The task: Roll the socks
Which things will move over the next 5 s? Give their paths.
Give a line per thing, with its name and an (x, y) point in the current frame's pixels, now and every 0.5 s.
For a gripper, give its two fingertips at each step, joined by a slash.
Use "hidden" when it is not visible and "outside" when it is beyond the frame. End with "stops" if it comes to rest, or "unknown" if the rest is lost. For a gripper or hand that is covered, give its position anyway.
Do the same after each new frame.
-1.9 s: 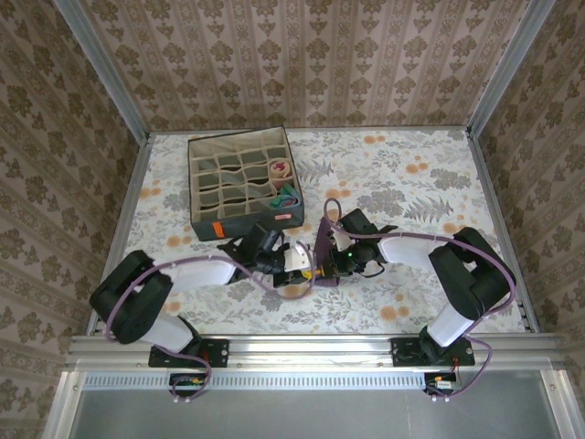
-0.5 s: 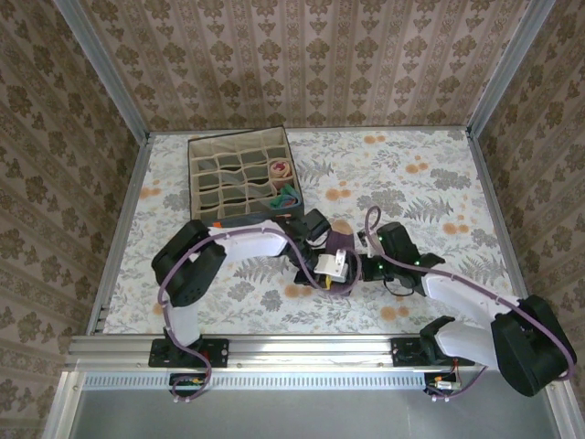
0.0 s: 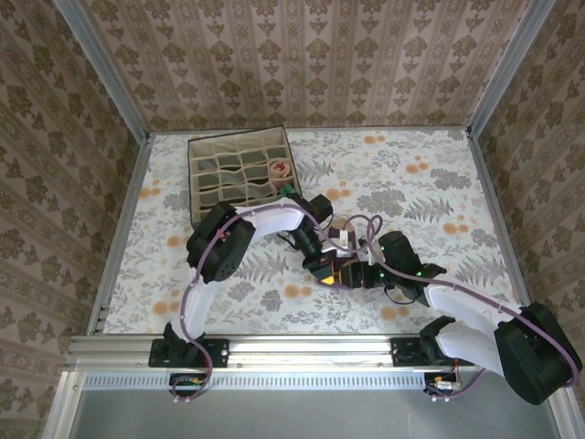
purple sock with tan toe: (340, 258) (336, 256) (335, 254) (334, 251) (334, 250) (334, 249) (332, 249) (325, 247) (321, 246) stops
robot's left gripper: (331, 281)/(331, 281) (328, 278)/(328, 278) (322, 279)/(322, 283) (326, 269)/(325, 277) (330, 263)/(330, 263) (334, 260)/(334, 260) (334, 260)/(334, 260) (319, 254)/(320, 265) (322, 266)/(321, 277) (322, 267)/(322, 268) (320, 262)/(320, 263)
robot's right gripper: (340, 275)/(351, 274) (337, 278)/(342, 277) (340, 275)/(340, 275) (336, 274)/(336, 274) (334, 272)/(339, 274) (347, 258)/(355, 260) (343, 262)/(347, 263) (336, 263)/(336, 263) (333, 264)/(333, 264) (335, 265)/(342, 266) (338, 253)/(349, 251)

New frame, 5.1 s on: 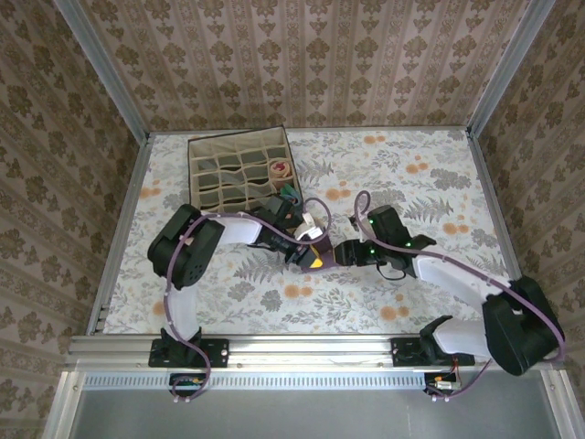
robot's left gripper: (320, 262)/(320, 263) (320, 264)/(320, 265) (310, 263)/(311, 268) (312, 262)/(312, 273) (313, 268)/(312, 269) (314, 264)/(314, 264) (315, 262)/(315, 263) (315, 263)/(315, 263) (312, 256)/(313, 267) (313, 258)/(313, 273) (318, 264)/(318, 264)
robot's right gripper: (335, 255)/(347, 253) (323, 257)/(329, 256) (320, 263)/(320, 263) (320, 262)/(320, 262) (321, 262)/(321, 262) (344, 266)/(355, 267) (338, 257)/(351, 257) (321, 260)/(331, 259) (321, 259)/(321, 259) (320, 259)/(320, 259) (326, 260)/(333, 260)

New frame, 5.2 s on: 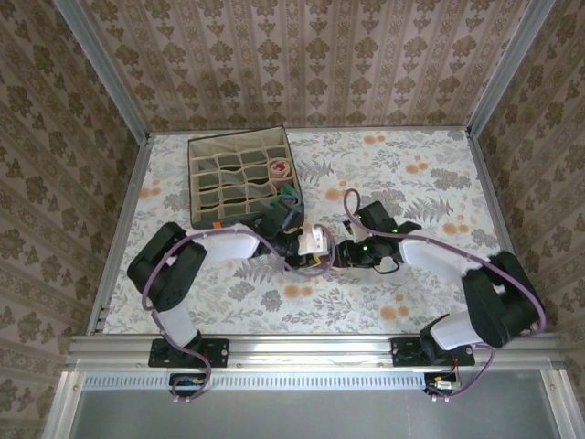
robot's left gripper: (318, 261)/(318, 261) (321, 264)/(321, 264) (319, 264)/(319, 264) (312, 258)/(313, 268) (317, 263)/(316, 275) (319, 262)/(319, 262) (314, 252)/(314, 252) (316, 255)/(316, 255) (312, 255)/(313, 260) (312, 258)/(313, 268) (309, 257)/(308, 269)
robot's right gripper: (333, 262)/(345, 262) (334, 254)/(347, 252) (326, 261)/(332, 260) (326, 262)/(326, 262) (328, 263)/(328, 263) (331, 263)/(339, 262) (332, 245)/(343, 245) (319, 252)/(329, 251) (319, 257)/(320, 257) stops

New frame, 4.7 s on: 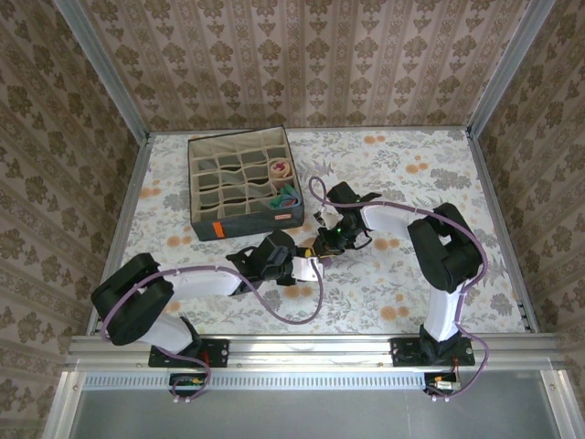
purple sock with tan toe: (316, 258) (322, 257) (327, 255) (329, 254) (328, 254) (326, 254) (324, 254) (324, 253) (323, 247) (323, 243) (325, 243)
robot's left gripper: (309, 256)/(309, 268) (311, 259)/(311, 264) (320, 253)/(320, 256) (322, 257)/(323, 259) (322, 255)/(324, 256) (319, 256)/(321, 257) (312, 252)/(315, 261) (315, 251)/(319, 265) (317, 252)/(318, 256) (314, 245)/(316, 247) (318, 244)/(319, 245)
robot's right gripper: (318, 258)/(318, 258) (319, 257)/(320, 257) (330, 253)/(340, 256) (346, 247)/(356, 250) (341, 247)/(354, 251) (326, 248)/(333, 249) (322, 249)/(326, 249) (321, 249)/(326, 250) (322, 246)/(335, 247) (335, 236)/(353, 241) (329, 235)/(346, 244)

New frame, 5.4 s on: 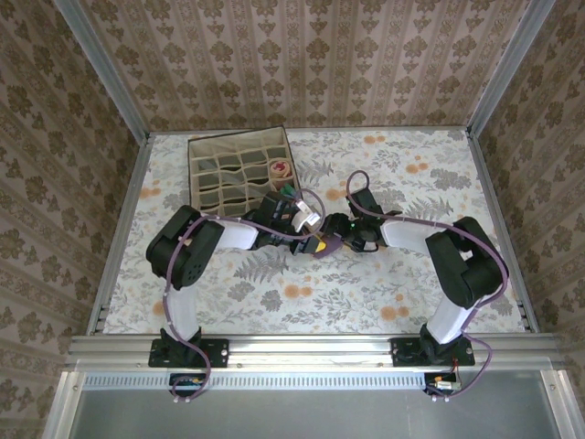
purple sock with tan toe: (327, 243) (325, 230) (323, 216) (303, 204) (271, 194) (258, 190) (259, 187) (258, 186) (259, 192) stops
robot's left gripper: (321, 244)/(322, 246) (316, 244)/(317, 245) (289, 217)/(305, 240) (229, 195)/(259, 209) (208, 204)/(232, 205) (222, 214)/(235, 213) (223, 216)/(233, 215) stops
robot's right gripper: (323, 231)/(340, 241) (326, 232)/(326, 232) (331, 213)/(332, 214) (298, 167)/(299, 166) (255, 167)/(256, 166) (254, 176)/(255, 175) (251, 170)/(252, 169) (249, 170)/(250, 169) (256, 188)/(257, 187) (254, 197)/(262, 183) (251, 184)/(262, 172)

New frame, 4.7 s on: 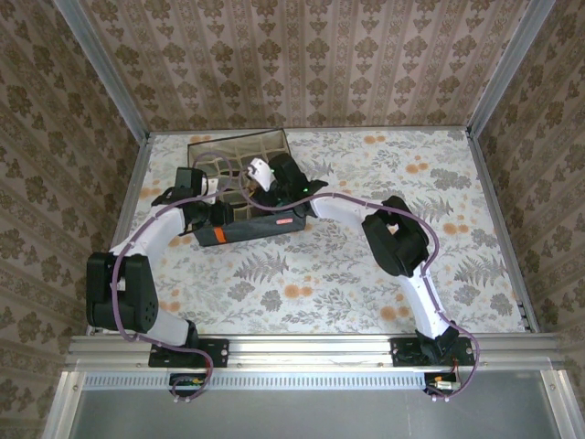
purple sock with tan toe: (260, 194) (259, 196) (259, 195) (263, 192) (261, 193) (261, 193) (261, 193) (261, 193) (271, 187) (282, 181) (292, 176)
grey fabric divider box: (246, 187) (246, 187) (246, 187) (246, 187) (246, 187) (246, 187) (246, 187) (246, 187) (256, 183) (265, 178) (275, 173)
rolled tan and red sock: hidden hidden hidden hidden (281, 173) (281, 173) (281, 173) (281, 173) (290, 167) (299, 161) (308, 155)
rolled green sock: hidden (286, 202) (286, 202) (286, 202) (286, 202) (286, 202) (286, 202) (286, 202) (297, 195) (308, 188) (319, 181)
robot's left gripper: (220, 217)/(230, 216) (220, 218)/(230, 217) (220, 218)/(230, 217) (220, 218)/(230, 217) (215, 191)/(229, 191) (163, 180)/(195, 181) (143, 221)/(181, 219) (144, 237)/(177, 230) (182, 210)/(213, 214) (188, 201)/(219, 207) (179, 208)/(211, 210)
robot's right gripper: (253, 194)/(264, 179) (251, 177)/(257, 170) (253, 190)/(260, 184) (263, 187)/(265, 186) (259, 181)/(270, 174) (287, 155)/(305, 145) (361, 194)/(394, 186) (389, 212)/(422, 211) (388, 205)/(420, 203) stops

